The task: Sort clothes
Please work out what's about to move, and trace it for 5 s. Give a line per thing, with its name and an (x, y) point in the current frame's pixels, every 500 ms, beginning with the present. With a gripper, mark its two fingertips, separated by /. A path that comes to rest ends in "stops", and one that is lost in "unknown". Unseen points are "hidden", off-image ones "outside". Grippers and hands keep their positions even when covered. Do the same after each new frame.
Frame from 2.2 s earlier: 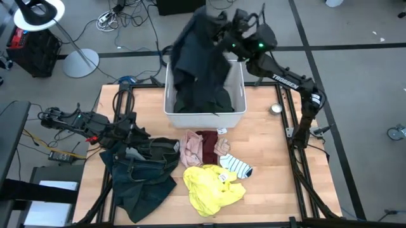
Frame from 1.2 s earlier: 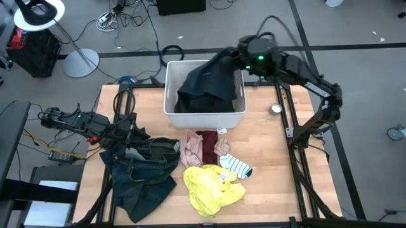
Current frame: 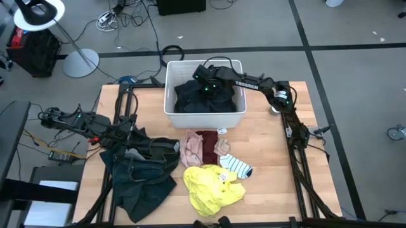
robot's left gripper: (150, 139)/(149, 145) (150, 139)/(149, 145) (150, 139)/(149, 145) (151, 138)/(149, 143) (159, 141)/(158, 147) (167, 144)/(165, 149) (169, 144)/(168, 149) (171, 143)/(171, 148) (172, 144)/(171, 149) (172, 144)/(171, 149) (168, 145)/(168, 151)
robot's right gripper: (200, 100)/(201, 100) (198, 94)/(204, 93) (207, 80)/(212, 78) (231, 91)/(236, 86) (245, 124)/(248, 117) (237, 160)/(238, 152) (226, 173)/(226, 167) (223, 180)/(222, 170) (209, 193)/(206, 178) (209, 186)/(208, 180) (209, 173)/(209, 172)

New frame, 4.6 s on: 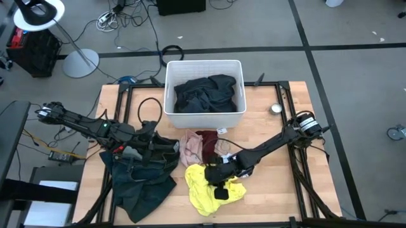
yellow shirt: (213, 189) (210, 183) (195, 138) (185, 97) (197, 74) (206, 86) (202, 95) stops
robot's left gripper: (172, 144)/(171, 149) (166, 144)/(165, 150) (156, 140)/(155, 146) (155, 142)/(153, 148) (155, 142)/(153, 148) (155, 142)/(153, 148) (153, 147)/(150, 153) (154, 146)/(151, 152) (156, 136)/(154, 142) (154, 127)/(153, 133) (163, 125)/(164, 131)
robot's right gripper: (209, 184)/(209, 183) (208, 168)/(209, 167) (197, 126)/(197, 125) (195, 60)/(196, 59) (205, 29)/(206, 28) (209, 63)/(210, 62) (208, 87)/(211, 85) (206, 87)/(212, 84) (212, 86)/(219, 80) (217, 111)/(221, 102) (232, 134)/(234, 124)

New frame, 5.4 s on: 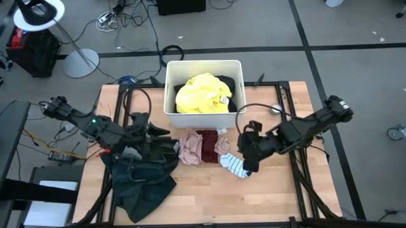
dark blue jeans: (141, 175) (141, 175) (141, 175) (141, 175) (143, 173) (145, 171) (152, 156) (157, 119) (153, 89) (165, 89) (171, 103)
robot's left gripper: (170, 132)/(171, 137) (159, 133)/(162, 137) (152, 135)/(154, 140) (148, 139)/(151, 143) (150, 141)/(153, 145) (155, 143)/(155, 143) (154, 121)/(154, 121) (134, 69)/(134, 69) (120, 2)/(120, 2) outside (187, 49)/(187, 49)
robot's right gripper: (238, 151)/(240, 143) (242, 162)/(243, 155) (234, 162)/(235, 155) (229, 156)/(231, 150) (229, 156)/(231, 150) (229, 156)/(231, 150) (228, 154)/(230, 148) stops

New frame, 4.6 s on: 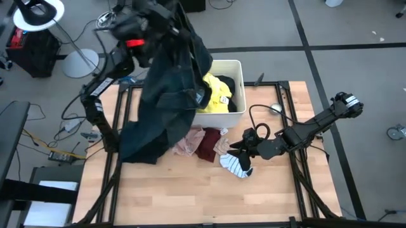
dark blue jeans: (168, 90) (172, 106) (171, 111) (169, 116) (169, 117) (169, 114) stops
robot's left gripper: (174, 1)/(174, 1) (190, 59)/(190, 59) (199, 85)/(199, 85) (201, 94)/(202, 95) (201, 88)/(204, 92) (190, 84)/(193, 90) (159, 100)/(163, 107) (149, 128)/(153, 133) (144, 138)/(148, 144) (140, 140)/(140, 140) (146, 114)/(146, 114)
robot's right gripper: (228, 152)/(230, 146) (228, 151)/(230, 146) (227, 151)/(230, 145) (221, 161)/(224, 156) (222, 161)/(224, 155) (222, 160)/(224, 155) (219, 160)/(222, 155) stops

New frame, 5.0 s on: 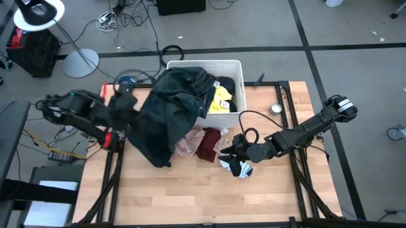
dark blue jeans: (171, 112) (174, 103) (178, 94) (177, 101) (175, 109) (177, 112) stops
robot's left gripper: (146, 114)/(146, 114) (157, 66)/(157, 66) (199, 25)/(199, 25) (209, 21)/(209, 21) (208, 63)/(208, 63) (231, 75)/(231, 75) (232, 85)/(232, 85) (234, 83)/(236, 84) (220, 70)/(221, 71) (195, 64)/(197, 66) (162, 81)/(164, 83)
robot's right gripper: (218, 158)/(220, 152) (218, 158)/(220, 152) (218, 158)/(220, 152) (219, 161)/(221, 155) (219, 161)/(221, 155) (220, 164)/(222, 158) stops

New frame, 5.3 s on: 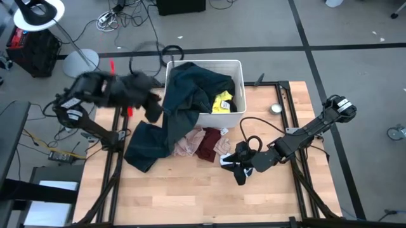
dark blue jeans: (180, 111) (180, 111) (180, 111) (180, 111) (180, 111) (180, 111) (180, 111) (181, 109) (181, 109) (183, 102) (185, 94)
robot's left gripper: (159, 97)/(161, 99) (153, 134)/(156, 136) (157, 149)/(158, 150) (150, 149)/(152, 152) (151, 145)/(154, 152) (145, 153)/(149, 158) (141, 151)/(145, 157) (149, 151)/(153, 157) (151, 156)/(151, 156) (150, 142)/(150, 142) (151, 107)/(151, 107)
robot's right gripper: (221, 167)/(223, 161) (222, 169)/(223, 163) (221, 169)/(222, 163) (219, 163)/(221, 158) (218, 160)/(221, 156) (217, 158)/(220, 155) (217, 159)/(220, 155) (218, 160)/(220, 156) stops

